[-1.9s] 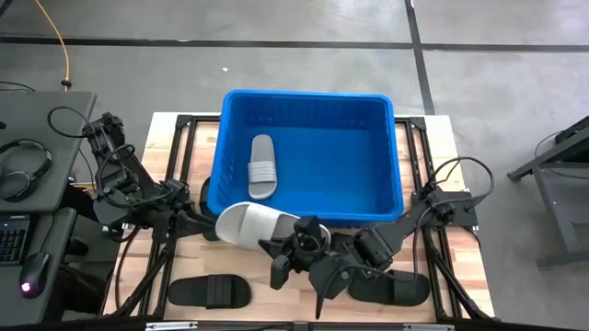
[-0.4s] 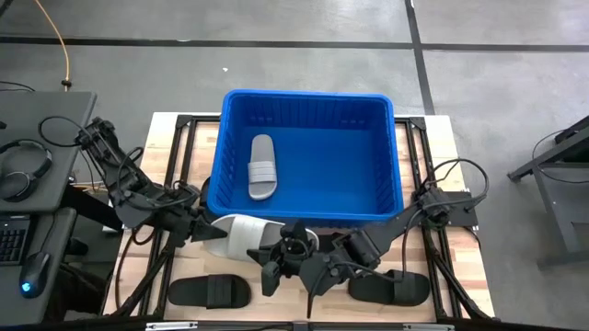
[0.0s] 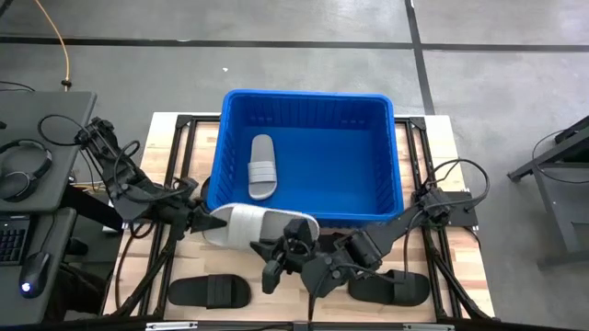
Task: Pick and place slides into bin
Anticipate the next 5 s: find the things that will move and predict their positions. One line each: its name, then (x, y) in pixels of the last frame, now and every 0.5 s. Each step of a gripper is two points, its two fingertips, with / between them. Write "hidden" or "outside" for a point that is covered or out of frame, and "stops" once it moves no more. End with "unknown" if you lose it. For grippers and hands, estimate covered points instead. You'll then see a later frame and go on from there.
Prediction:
white slide sandal: (261, 228) (247, 166) (240, 148) (244, 143) (255, 137) (264, 138) (266, 144) (269, 149) (278, 155) (285, 158) (278, 137)
robot's left gripper: (225, 223)/(225, 224) (213, 174)/(213, 174) (211, 162)/(211, 162) (211, 158)/(211, 158) (230, 155)/(230, 155) (232, 158)/(231, 158) (237, 164)/(237, 164) (237, 166)/(237, 166) (226, 174)/(223, 175) (190, 149)/(186, 149) (189, 149)/(185, 150)
robot's right gripper: (252, 246)/(253, 246) (282, 235)/(290, 229) (273, 214)/(284, 210) (238, 216)/(247, 212) (235, 196)/(242, 193) (233, 185)/(240, 181) (235, 181)/(242, 178) (237, 176)/(238, 176) (259, 185)/(260, 184) (276, 197)/(277, 197) (278, 170)/(279, 169)

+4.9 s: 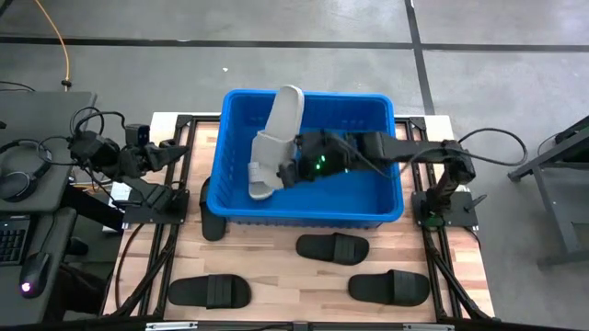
white slide sandal: (279, 138) (272, 133) (269, 144) (265, 154) (263, 156) (261, 156) (258, 160) (259, 159) (260, 162) stops
robot's left gripper: (188, 148)/(185, 150) (190, 148)/(186, 149) (190, 149)/(186, 151) (190, 153)/(186, 154) (190, 156)/(186, 158) (189, 158)/(185, 159) (189, 160)/(185, 161) stops
robot's right gripper: (278, 176)/(279, 175) (275, 166)/(276, 166) (269, 177)/(269, 177) (266, 180)/(267, 180) (263, 184)/(264, 184) (262, 181)/(263, 181) (257, 180)/(259, 181) (259, 180)/(261, 181) (255, 175)/(262, 178) (268, 185)/(276, 188) (269, 186)/(276, 188)

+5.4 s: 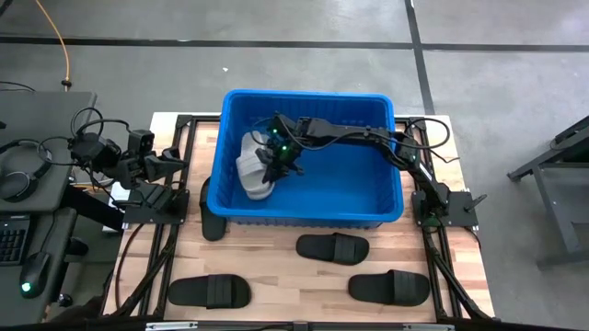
robot's right gripper: (264, 183)/(265, 183) (264, 180)/(264, 180) (264, 181)/(267, 181) (267, 182)/(276, 184) (269, 182)/(279, 184) (280, 167)/(290, 167) (284, 129)/(292, 127) (330, 142)/(338, 136) (325, 212)/(331, 202) (355, 245)/(356, 236) (381, 270)/(379, 264)

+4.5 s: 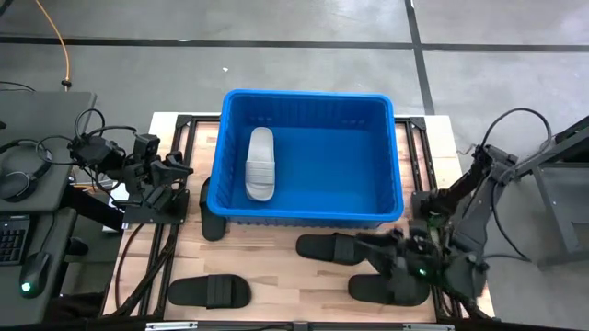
robot's right gripper: (355, 245)/(356, 236) (381, 270)/(379, 264) (360, 283)/(359, 280) (352, 285)/(354, 284) (344, 274)/(347, 272) (349, 270)/(354, 268) (354, 265)/(359, 263) (350, 256)/(353, 255) (353, 259)/(358, 258) (348, 251)/(354, 250) (343, 250)/(347, 250)

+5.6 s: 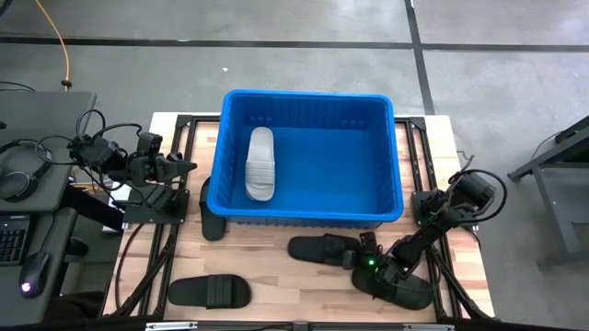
black slide sandal: (325, 250) (319, 263) (306, 263) (298, 207) (288, 169) (277, 144) (263, 133) (248, 126) (235, 121) (230, 126) (225, 130)
robot's left gripper: (197, 166)/(193, 167) (197, 166)/(193, 167) (197, 166)/(193, 167) (196, 163)/(193, 164) (197, 158)/(195, 161) (209, 169)/(203, 176) (222, 164)/(218, 172) (227, 163)/(225, 169) (236, 163)/(235, 170) (238, 163)/(238, 168) (242, 165)/(243, 170)
robot's right gripper: (334, 254)/(335, 254) (328, 264)/(328, 264) (318, 267)/(318, 267) (311, 219)/(311, 219) (294, 169)/(294, 169) (283, 157)/(283, 157) (280, 131)/(280, 131) (271, 133)/(271, 133) (243, 138)/(243, 138) (238, 136)/(238, 136) (238, 144)/(238, 144)

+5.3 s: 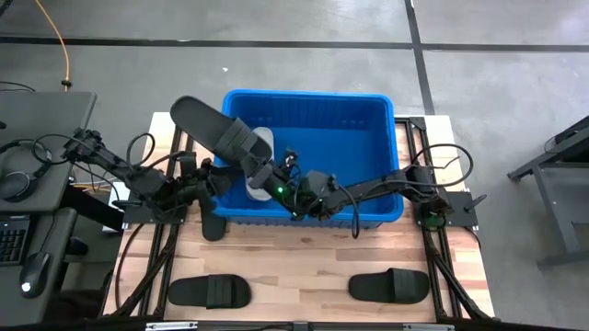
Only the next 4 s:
black slide sandal: (222, 132) (220, 139) (216, 141) (209, 144) (212, 157) (222, 182) (226, 189) stops
robot's left gripper: (242, 165)/(242, 171) (242, 168)/(241, 174) (237, 170)/(237, 171) (228, 176)/(227, 177) (221, 191)/(220, 192) (218, 219)/(216, 220) (219, 222)/(217, 223) stops
robot's right gripper: (236, 147)/(236, 147) (234, 154)/(234, 154) (233, 160)/(233, 160) (224, 176)/(225, 174) (258, 158)/(261, 153) (270, 165)/(274, 162) (253, 175)/(256, 172) (246, 181)/(249, 178) (253, 201)/(257, 195)

